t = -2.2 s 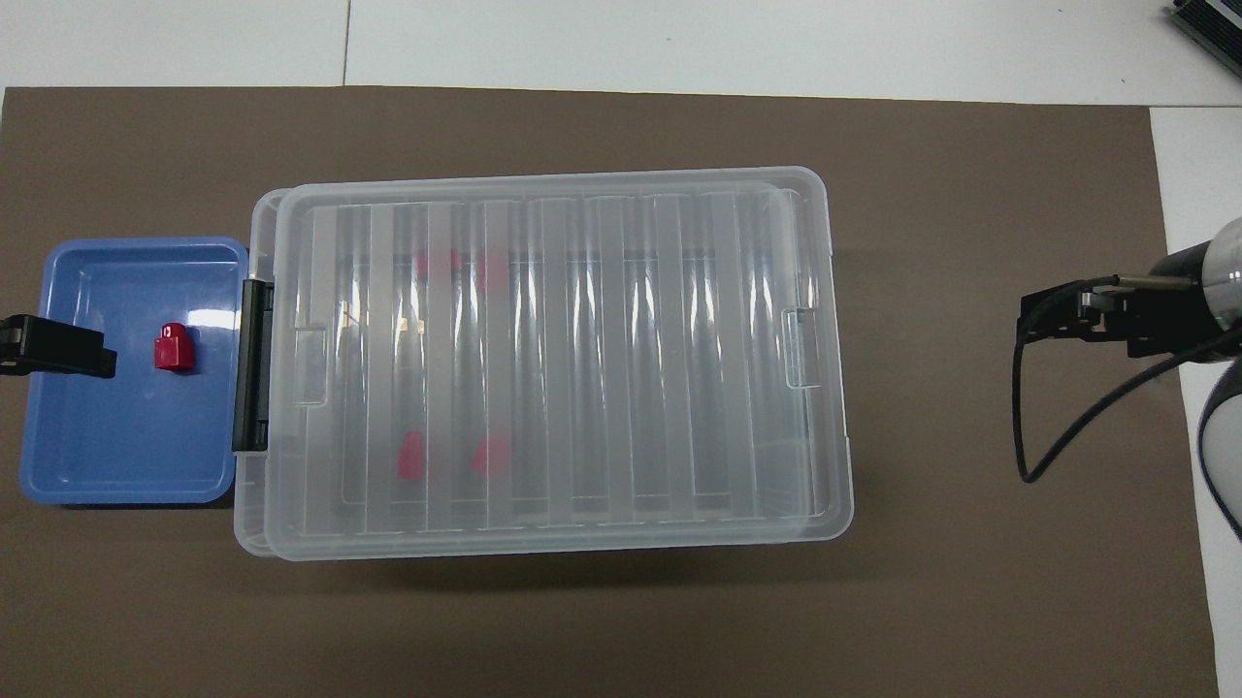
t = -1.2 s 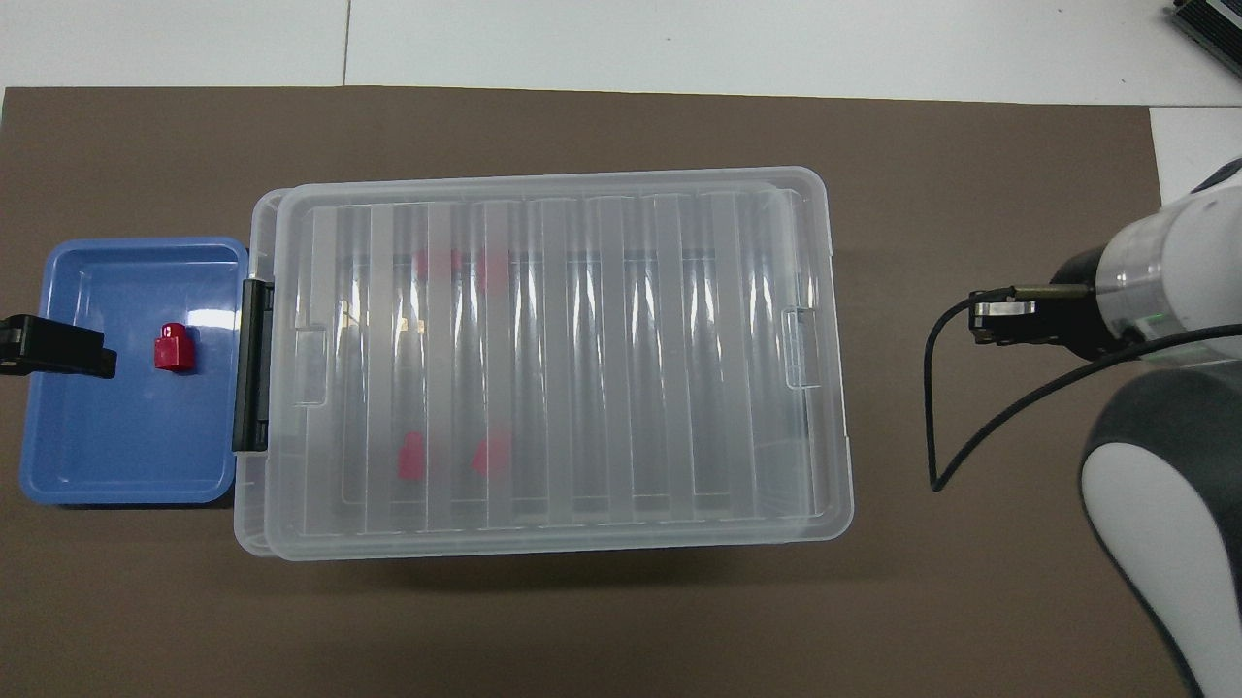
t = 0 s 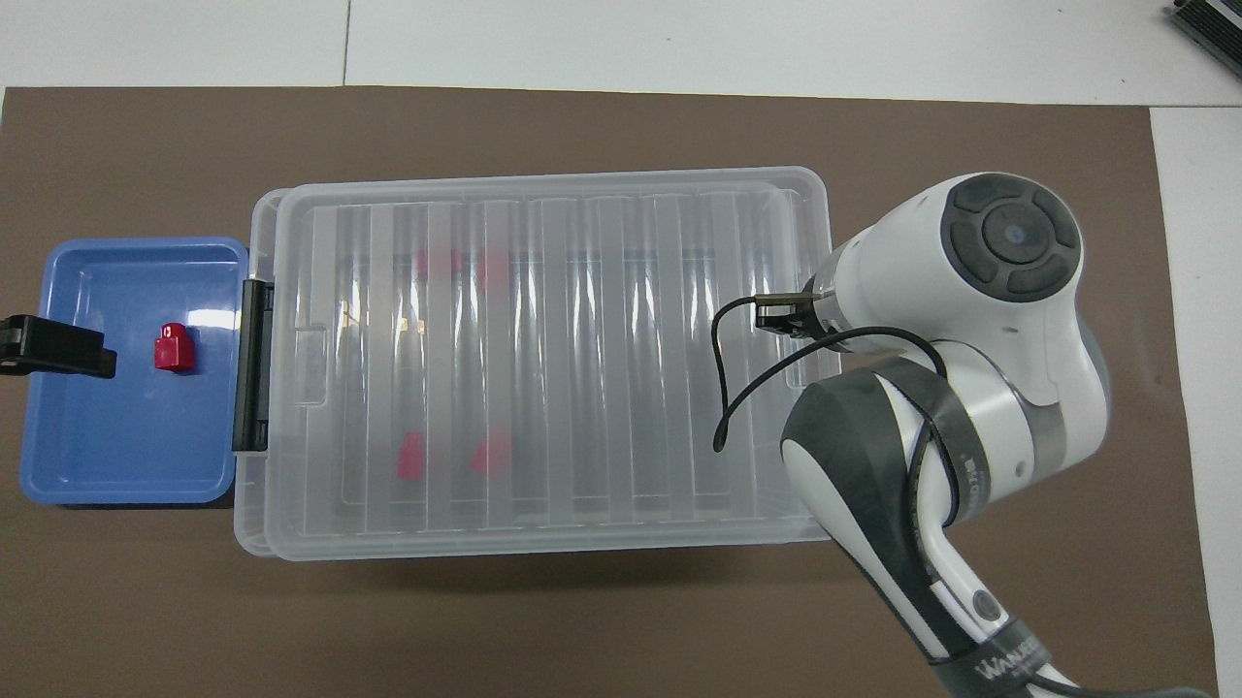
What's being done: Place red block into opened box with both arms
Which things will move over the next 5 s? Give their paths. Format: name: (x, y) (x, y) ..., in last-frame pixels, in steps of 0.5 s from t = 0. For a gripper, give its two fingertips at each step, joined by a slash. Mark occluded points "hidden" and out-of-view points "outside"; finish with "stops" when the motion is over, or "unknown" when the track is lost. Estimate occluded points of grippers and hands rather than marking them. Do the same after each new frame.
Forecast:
clear ribbed plastic lid: (555, 361) (555, 361) (555, 361) (571, 361) (612, 360) (650, 359) (666, 359) (690, 358) (715, 357) (734, 357) (737, 357)
robot's right gripper: (795, 326)/(794, 326) (804, 327)/(803, 327) (812, 326)/(811, 326) (834, 322)/(833, 322) (866, 315)/(866, 315) (899, 310)/(898, 310) (922, 310)/(921, 310) (933, 310)/(932, 310) (955, 309)/(955, 309) (981, 308)/(980, 308) (983, 310)/(983, 310)

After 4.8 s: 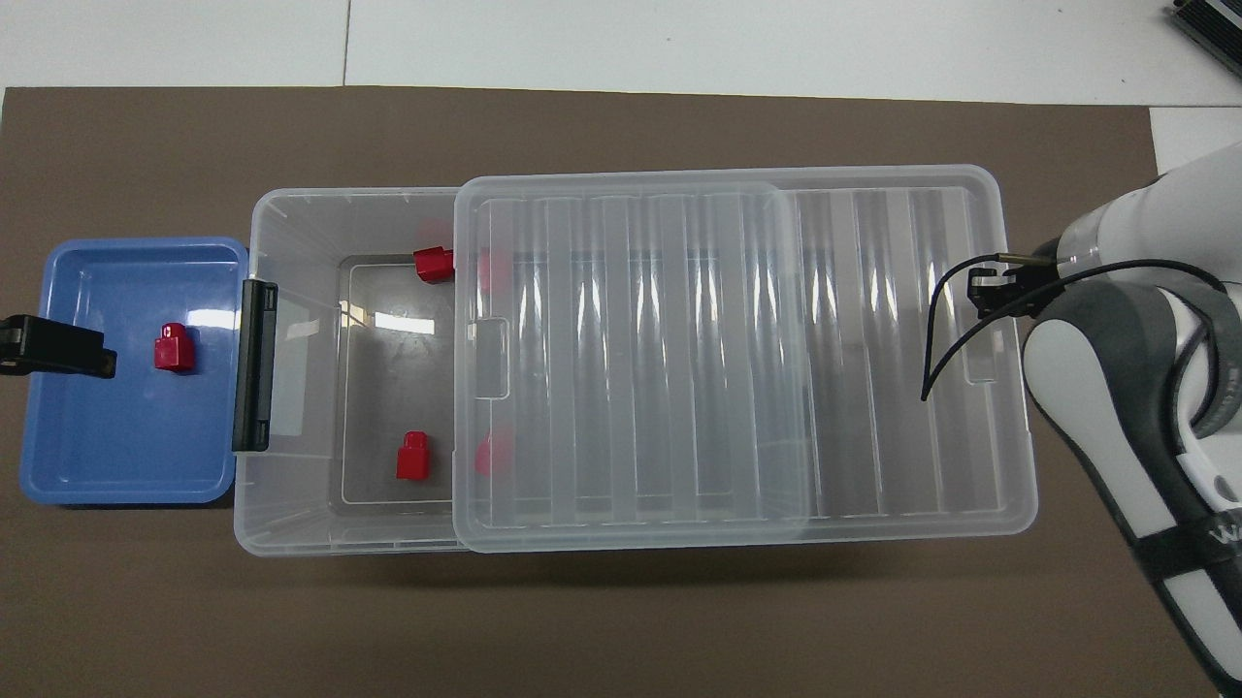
red block: (175, 349) (175, 349) (175, 349) (175, 349) (175, 349) (175, 349) (175, 349) (174, 349) (162, 346) (135, 336) (107, 331)
robot's left gripper: (100, 363)/outside (52, 346)/outside (61, 332)/outside (116, 327)/(26, 338) (174, 331)/(95, 342) (183, 346)/(108, 349) (182, 347)/(110, 350) (181, 346)/(125, 348) (170, 346)/(144, 347) (140, 333)/(111, 334) (105, 325)/(71, 330)
robot's right gripper: (982, 309)/(981, 309) (1001, 311)/(996, 310) (1097, 328)/(1017, 316) (1155, 350)/(1051, 334) stops

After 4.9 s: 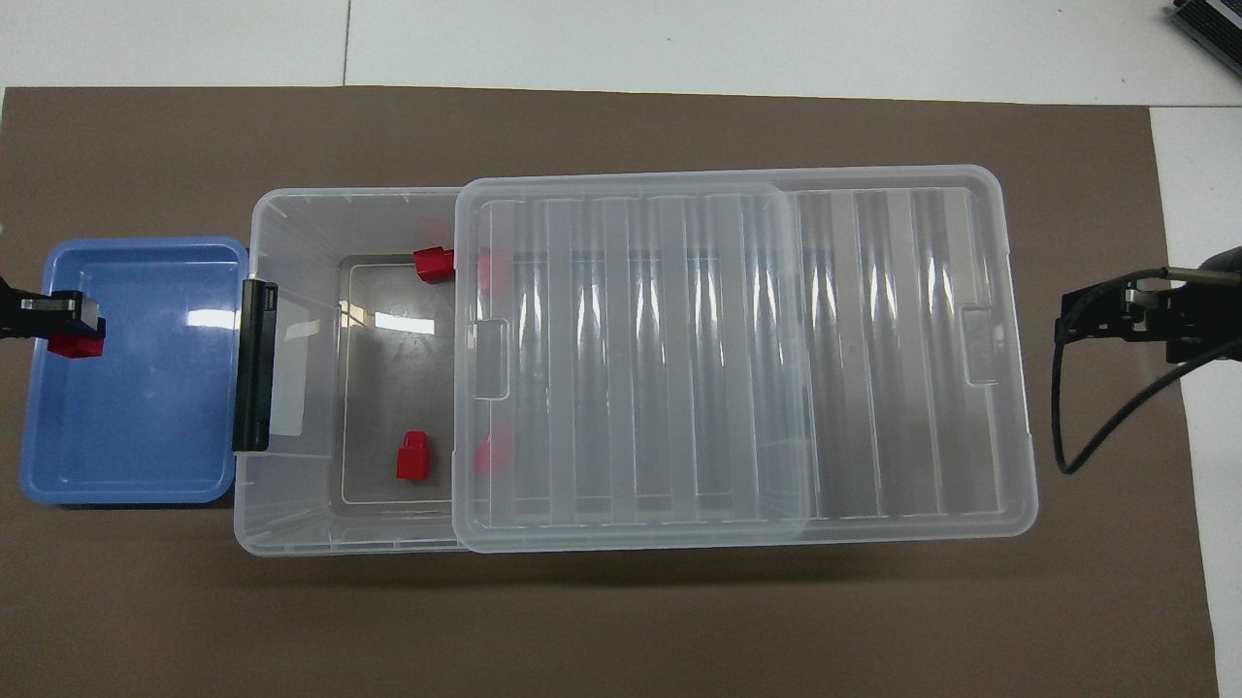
red block: (78, 332) (215, 329) (340, 328) (368, 331) (384, 351) (396, 349) (398, 352) (401, 363) stops
robot's left gripper: (89, 327)/(56, 330) (233, 317)/(200, 328) (354, 310)/(325, 323) (386, 322)/(360, 333) (391, 341)/(367, 352) (404, 340)/(381, 350) (405, 342)/(383, 352) (404, 357)/(380, 368) (413, 361)/(390, 371) (419, 356)/(382, 374) (423, 352)/(370, 377)

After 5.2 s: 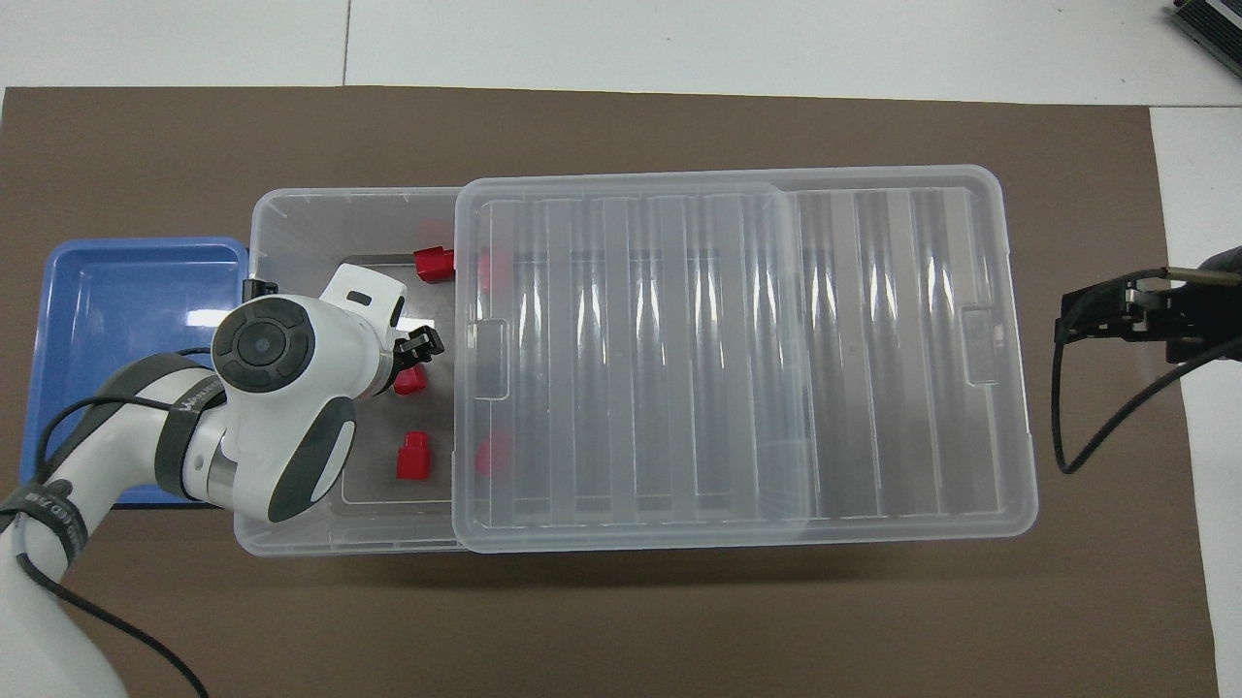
robot's left gripper: (419, 350)/(363, 377) (394, 353)/(331, 382) (285, 362)/(187, 386) (45, 387)/outside (64, 364)/outside (100, 336)/outside (158, 311)/(53, 298) (139, 309)/(28, 298) (141, 306)/(29, 304) (131, 307)/(19, 307) (131, 307)/(19, 307)

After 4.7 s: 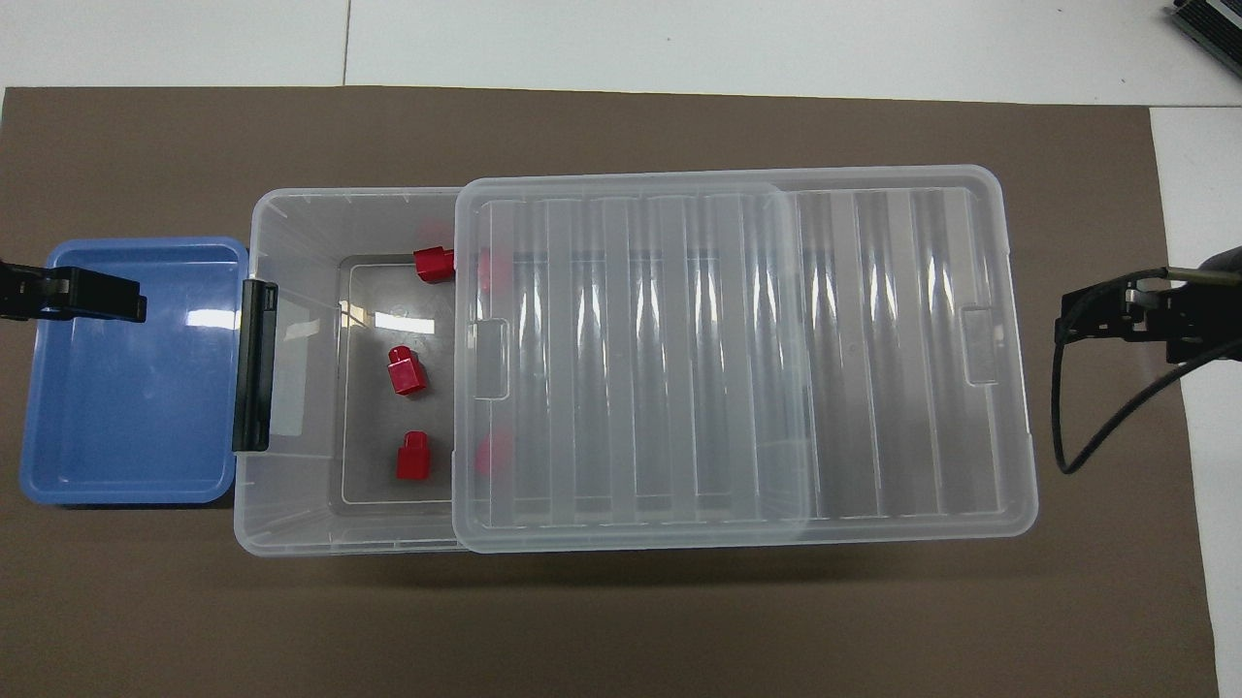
clear ribbed plastic lid: (737, 357) (737, 357) (737, 357) (737, 357) (737, 357) (734, 357) (712, 357) (673, 358) (615, 360) (578, 361) (564, 361)
robot's right gripper: (1163, 347)/(1058, 330) (1163, 347)/(1058, 330) (1178, 333)/(1074, 314) (1196, 296)/(1146, 298) (1099, 291)/(1099, 291) (1012, 295)/(1011, 295) (979, 294)/(978, 294) (939, 295)/(938, 295) (889, 297)/(888, 297) (858, 296)/(858, 296) (844, 292)/(844, 292)

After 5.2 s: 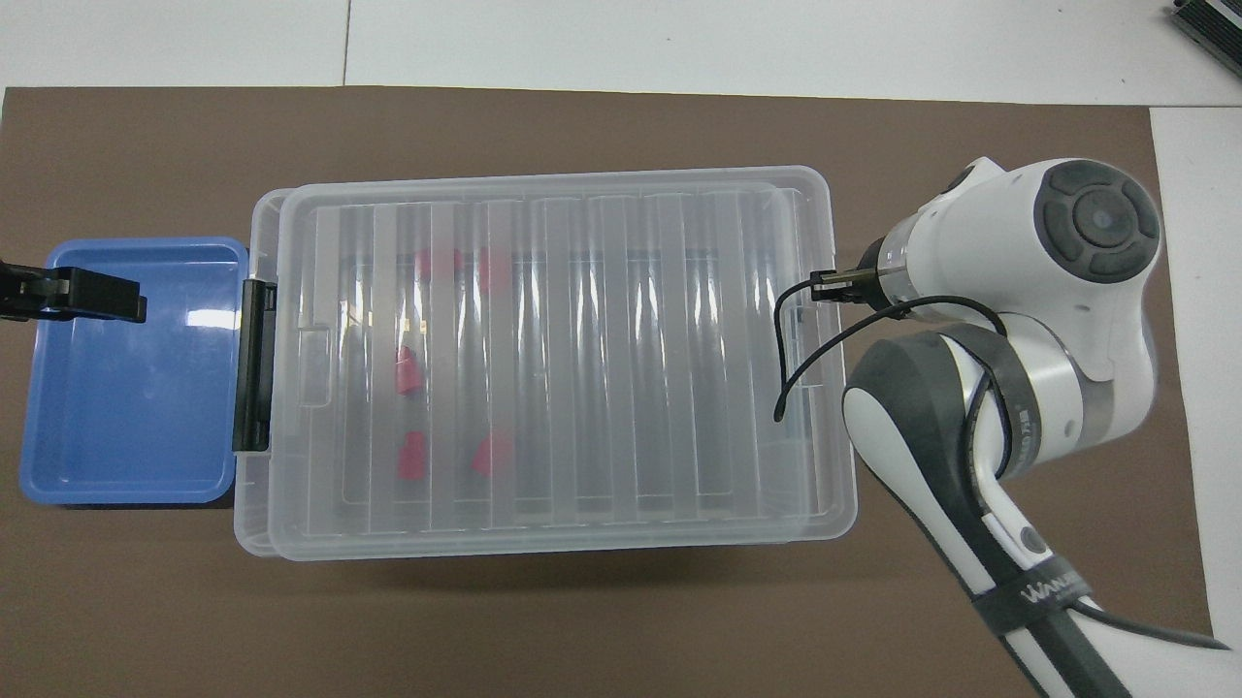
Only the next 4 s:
robot's right gripper: (840, 291)/(839, 291) (828, 286)/(827, 286) (833, 286)/(832, 286) (879, 274)/(878, 274) (1069, 257)/(1009, 256) (1180, 324)/(1068, 309) outside/(1131, 339) (1231, 348)/(1118, 339) (1223, 345)/(1111, 337)

